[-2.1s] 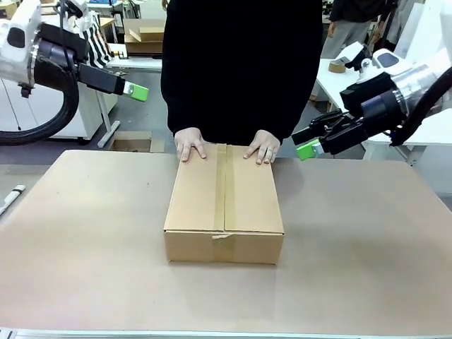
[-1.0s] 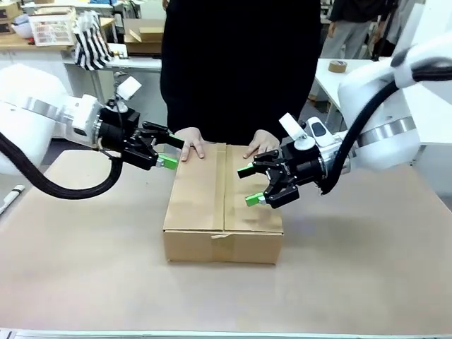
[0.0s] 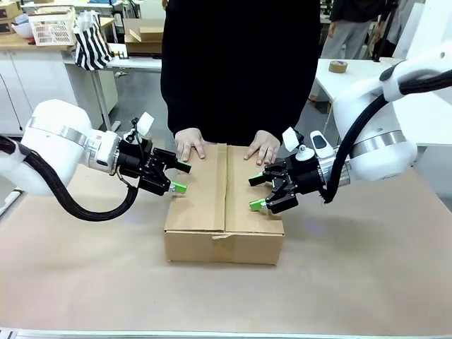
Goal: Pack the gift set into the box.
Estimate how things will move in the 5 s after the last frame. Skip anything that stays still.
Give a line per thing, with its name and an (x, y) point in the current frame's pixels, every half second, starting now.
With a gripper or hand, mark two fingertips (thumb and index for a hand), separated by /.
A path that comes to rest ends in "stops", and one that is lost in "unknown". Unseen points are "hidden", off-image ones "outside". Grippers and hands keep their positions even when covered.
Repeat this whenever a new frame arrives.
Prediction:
brown packing tape roll: (338, 66) (338, 66) (338, 66) (338, 66) (338, 66) (338, 66) (339, 62) (342, 51) (345, 40) (284, 45) (273, 58)
hand on the left: (203, 157)/(184, 161) (201, 158)/(184, 161) (202, 158)/(184, 161) (202, 158)/(184, 161) (221, 149)/(213, 154) (249, 136)/(256, 143) outside outside (297, 94)/(304, 103) (274, 25)/(288, 31) (267, 42)/(275, 42)
hand on the right: (246, 158)/(258, 164) (252, 160)/(259, 164) (252, 160)/(259, 164) (252, 160)/(259, 164) (258, 151)/(264, 158) (266, 137)/(271, 150) outside outside (338, 37)/(345, 49) (283, 30)/(287, 50) (279, 38)/(275, 53)

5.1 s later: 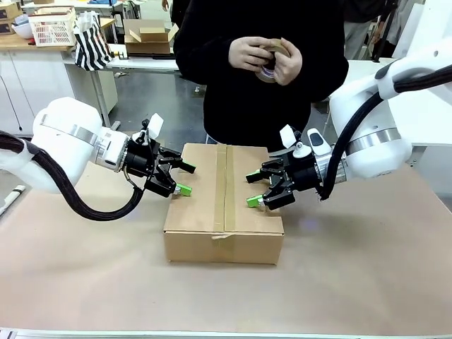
brown packing tape roll: (273, 61) (255, 77) (253, 81) (251, 84) (249, 88) (249, 87) (249, 87) (249, 86) (248, 87) (244, 90) (242, 82)
hand on the left: (267, 45)/(275, 44) (249, 55)/(256, 54) (247, 59)/(254, 58) (246, 64)/(253, 62) (245, 68)/(251, 66) (244, 67)/(250, 63) (243, 67)/(249, 63) (242, 67)/(247, 65) (239, 66)/(244, 62) (234, 73)/(239, 74) (223, 68)/(227, 66)
hand on the right: (282, 40)/(275, 54) (267, 68)/(256, 87) (261, 70)/(249, 89) (255, 72)/(242, 92) (249, 73)/(236, 94) (249, 73)/(236, 94) (249, 73)/(235, 92) (249, 72)/(233, 88) (251, 73)/(235, 88) (247, 76)/(248, 85) (241, 69)/(242, 77)

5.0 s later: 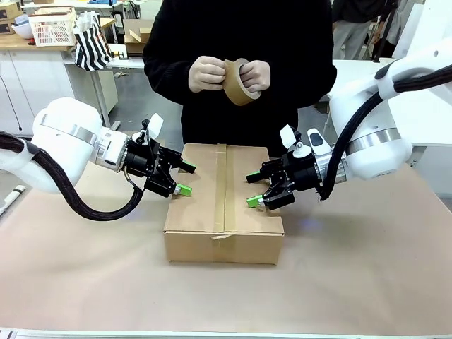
brown packing tape roll: (242, 82) (232, 100) (229, 115) (228, 134) (228, 149) (228, 151) (228, 149) (227, 141) (226, 132) (226, 124) (227, 120)
hand on the left: (223, 68)/(227, 66) (225, 86)/(230, 90) (231, 111)/(235, 120) (225, 201)/(225, 211) (227, 245)/(225, 256) (232, 244)/(227, 265) (236, 234)/(229, 265) (237, 221)/(230, 251) (238, 208)/(231, 236) (239, 197)/(232, 225) (238, 197)/(232, 223)
hand on the right: (241, 69)/(242, 77) (228, 78)/(238, 94) (225, 90)/(238, 109) (223, 115)/(236, 131) (222, 133)/(236, 145) (222, 135)/(236, 147) (222, 132)/(235, 145) (221, 124)/(227, 133) (220, 116)/(220, 122) (220, 107)/(213, 112) (223, 104)/(215, 109)

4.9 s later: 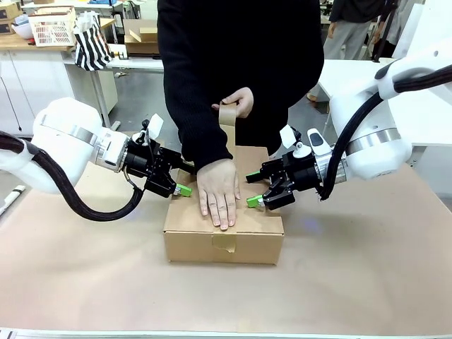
brown packing tape roll: (227, 119) (227, 127) (227, 135) (227, 137) (227, 140) (227, 140) (228, 140) (230, 139) (234, 137) (243, 128) (261, 120)
hand on the left: (239, 198)/(232, 225) (237, 193)/(232, 217) (236, 185)/(232, 206) (234, 165)/(232, 181) (232, 144)/(232, 157) (244, 142)/(254, 152) (245, 138)/(258, 149) (242, 137)/(254, 146) (240, 138)/(252, 145) (236, 141)/(246, 151) (231, 143)/(237, 156)
hand on the right: (223, 102)/(213, 107) (223, 111)/(223, 119) (223, 119)/(231, 130) (224, 124)/(233, 134) (225, 129)/(234, 138) (228, 127)/(240, 138) (231, 129)/(240, 138) (234, 132)/(241, 139) (238, 134)/(242, 140) (248, 126)/(250, 133) (266, 115)/(268, 123)

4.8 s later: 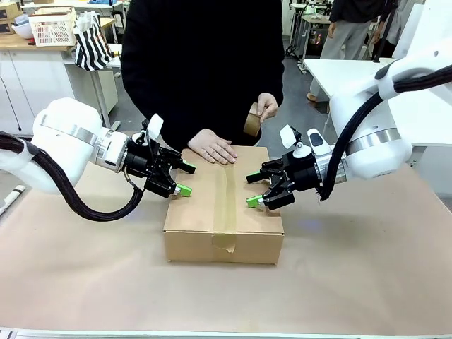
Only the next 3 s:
brown packing tape roll: (254, 119) (271, 120) (277, 130) (276, 139) (277, 145) (279, 149) (281, 150)
hand on the left: (231, 142)/(237, 156) (230, 145)/(237, 156) (219, 139)/(225, 145) (202, 137)/(206, 142) (187, 142)/(188, 150) (177, 146)/(174, 156) (174, 149)/(170, 158)
hand on the right: (259, 114)/(261, 122) (276, 117)/(279, 125) (281, 127)/(284, 136) (278, 138)/(282, 146) (277, 146)/(282, 151) (279, 153)/(285, 156) (283, 156)/(290, 157)
robot's left gripper: (191, 194)/(196, 171) (191, 194)/(196, 171) (191, 194)/(196, 171) (191, 194)/(196, 171) (191, 194)/(196, 171) (186, 183)/(199, 170) (141, 138)/(160, 156)
robot's right gripper: (247, 182)/(247, 203) (247, 182)/(247, 203) (247, 182)/(247, 203) (247, 182)/(247, 203) (247, 182)/(247, 203) (247, 180)/(252, 192) (311, 183)/(310, 168)

